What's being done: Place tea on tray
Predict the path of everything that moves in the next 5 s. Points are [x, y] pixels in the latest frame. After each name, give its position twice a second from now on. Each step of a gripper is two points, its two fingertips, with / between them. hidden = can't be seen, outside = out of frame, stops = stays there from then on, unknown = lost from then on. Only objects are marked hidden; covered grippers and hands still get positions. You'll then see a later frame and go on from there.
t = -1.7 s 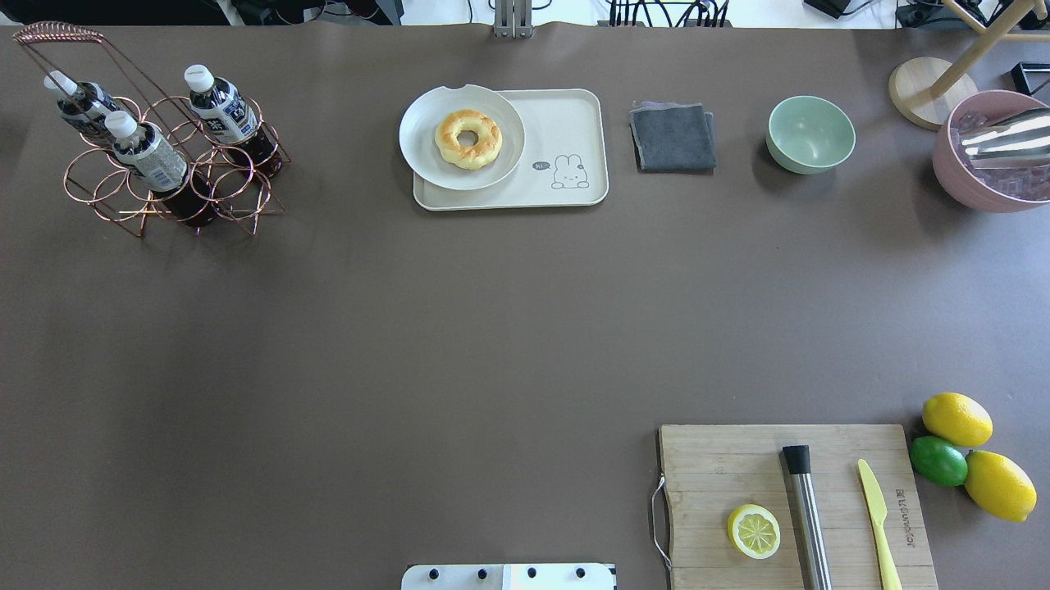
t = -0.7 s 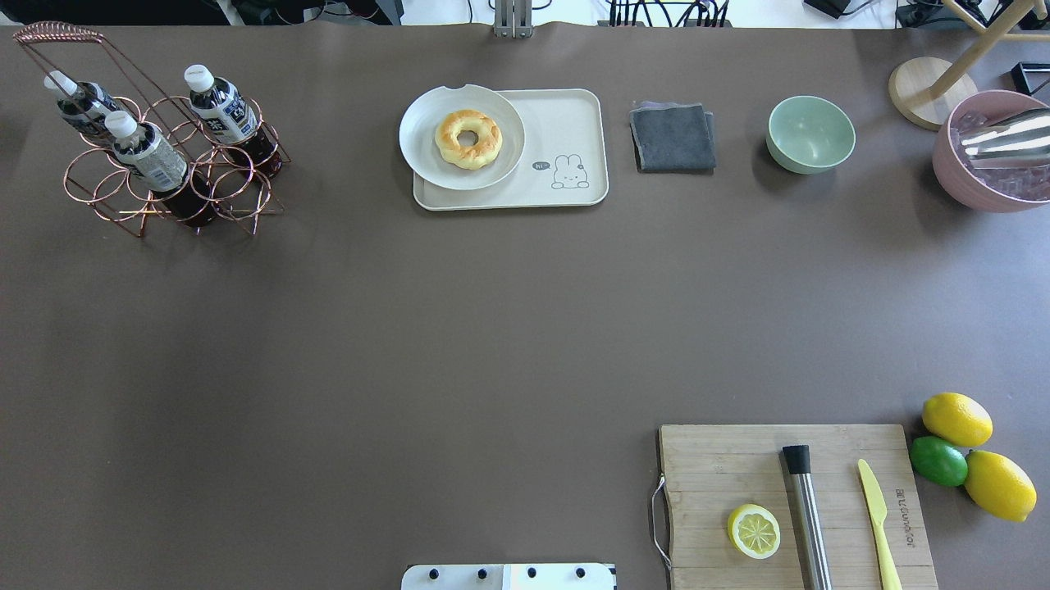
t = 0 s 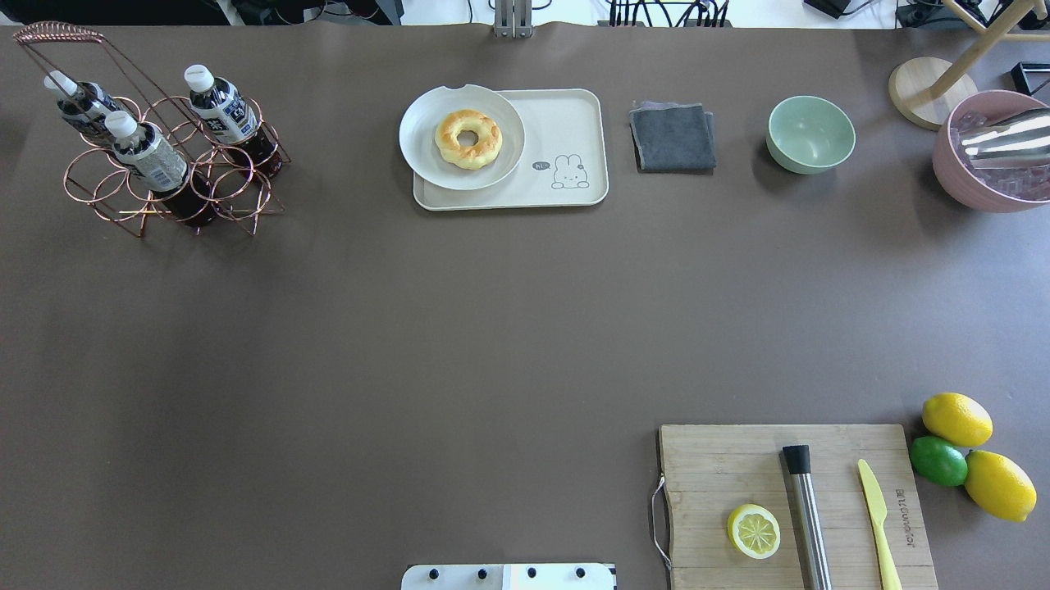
robot's left gripper: outside outside outside outside outside outside outside outside outside outside outside/[34, 93]

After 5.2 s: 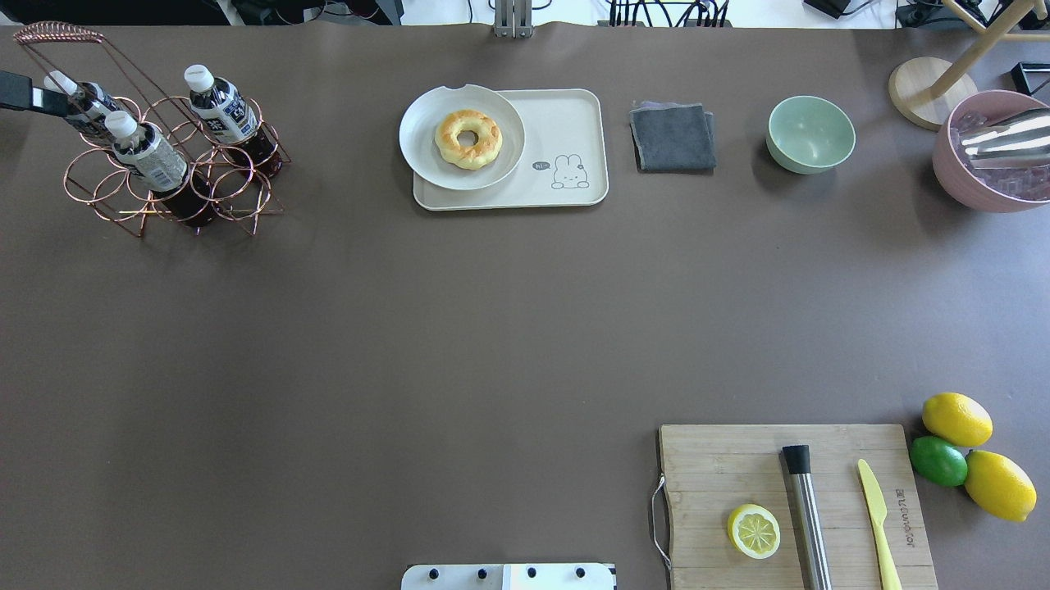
robot's left gripper: [1, 99]/[62, 104] [23, 111]/[96, 117] [63, 115]/[146, 125] [95, 115]/[171, 127] [95, 112]/[167, 127] [80, 111]/[151, 127] [86, 114]/[133, 125] [90, 115]/[136, 125] [101, 118]/[143, 127] [109, 119]/[143, 126] [109, 114]/[134, 120]

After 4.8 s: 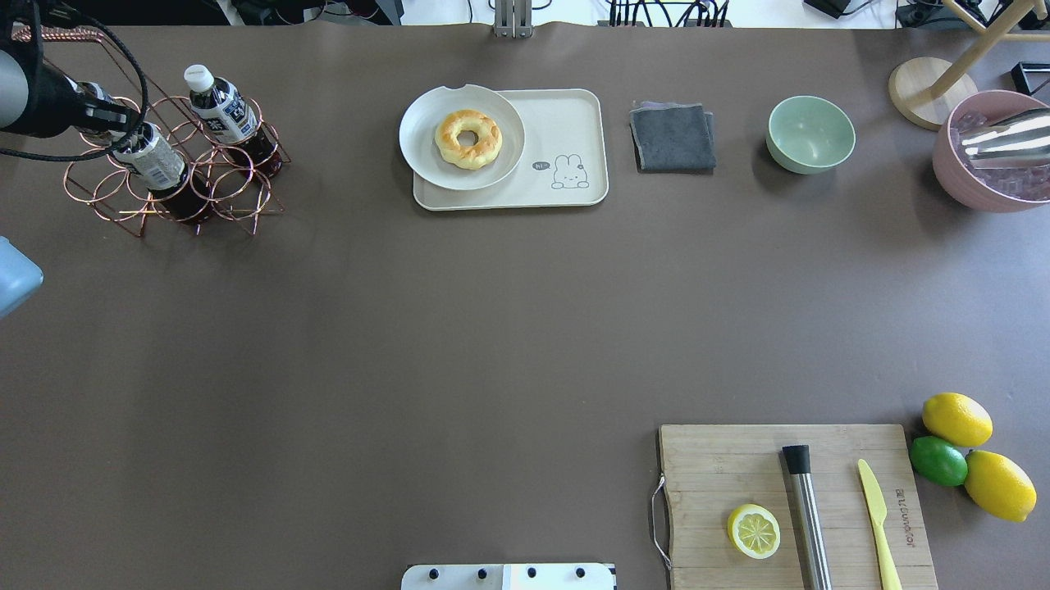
tea bottle with white cap: [159, 167] [144, 150] [113, 126] [131, 131] [183, 157] [254, 184] [400, 222] [477, 275] hidden hidden hidden
robot's left gripper: [114, 119]/[139, 125] [90, 93]/[115, 98] [54, 56]/[83, 61] outside/[30, 13] [38, 42]/[72, 44] [197, 112]/[230, 113] [362, 161]/[393, 162] [454, 229]/[484, 232] [486, 274]/[515, 278] [488, 280]/[516, 284] [485, 283]/[517, 287]

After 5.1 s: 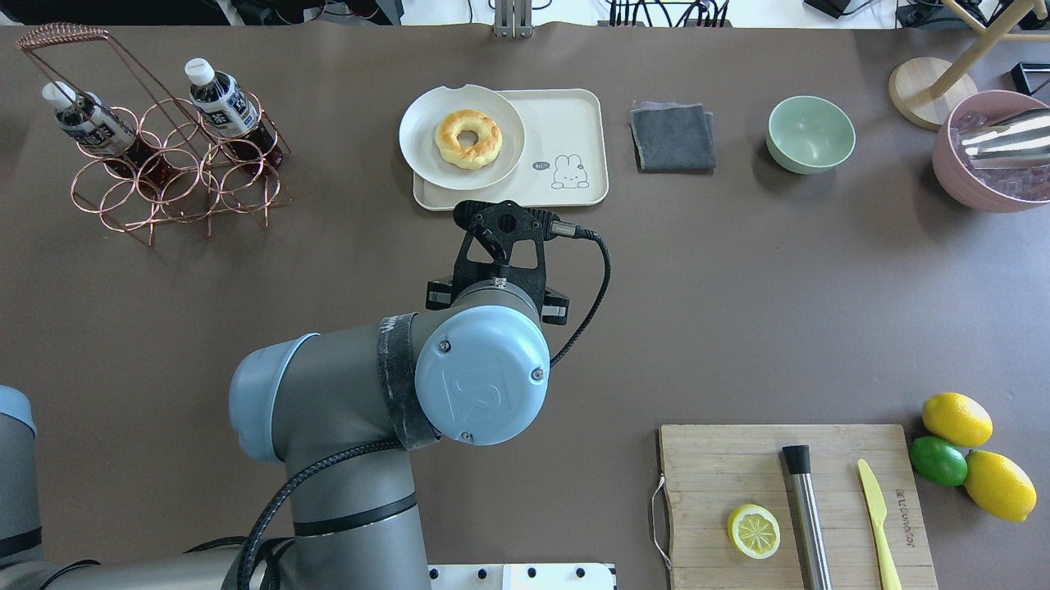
robot's left gripper: [484, 283]/[519, 288] [467, 275]/[543, 287] [418, 191]/[498, 205] [260, 88]/[340, 95] outside outside outside outside outside outside outside
robot's right gripper: outside outside outside outside [1025, 106]/outside [813, 108]/[879, 102] [602, 155]/[672, 157] [516, 210]/[597, 211] [488, 271]/[568, 269] [474, 285]/[551, 281] [474, 298]/[538, 294]

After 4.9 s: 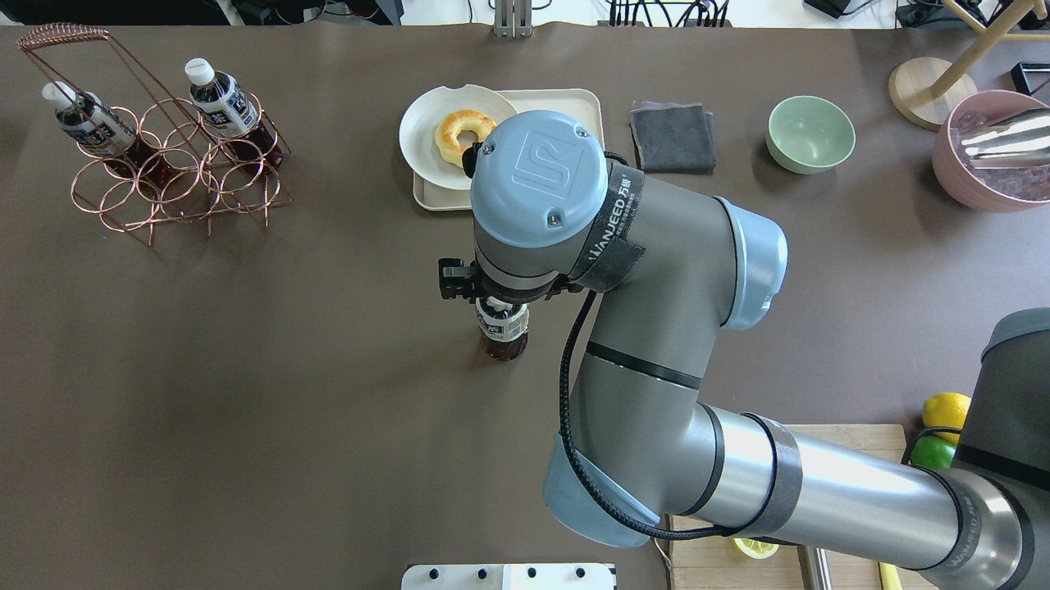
tea bottle with white cap: [504, 318] [504, 318] [504, 318] [505, 309] [511, 282] [516, 255] [542, 182] [570, 107] [587, 83] [577, 95] [569, 105]
robot's right gripper: [472, 297]/[541, 293] [484, 292]/[530, 290] [483, 289]/[529, 286] [484, 294]/[525, 291] [489, 293]/[517, 290] [502, 226]/[531, 227] [526, 134]/[555, 136] [553, 43]/[580, 43] [577, 26]/[602, 27] [564, 50]/[588, 51] [556, 63]/[579, 63]

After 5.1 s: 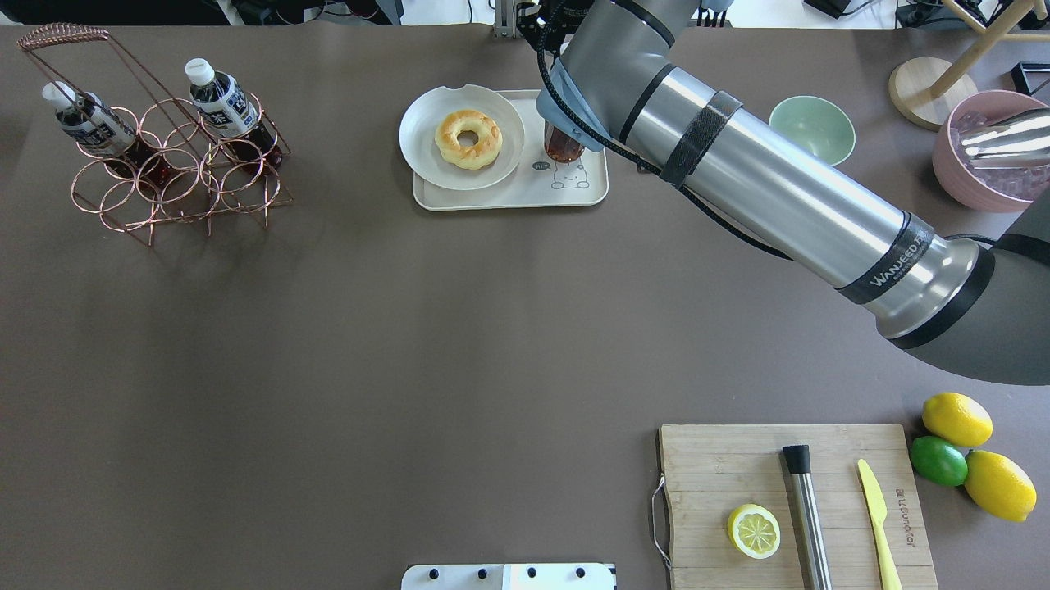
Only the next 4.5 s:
robot's right gripper: [555, 64]/[578, 64] [555, 73]/[578, 73] [540, 66]/[594, 66] [524, 34]/[596, 37] [573, 29]/[665, 34] [818, 112]/[919, 101] outside outside outside outside

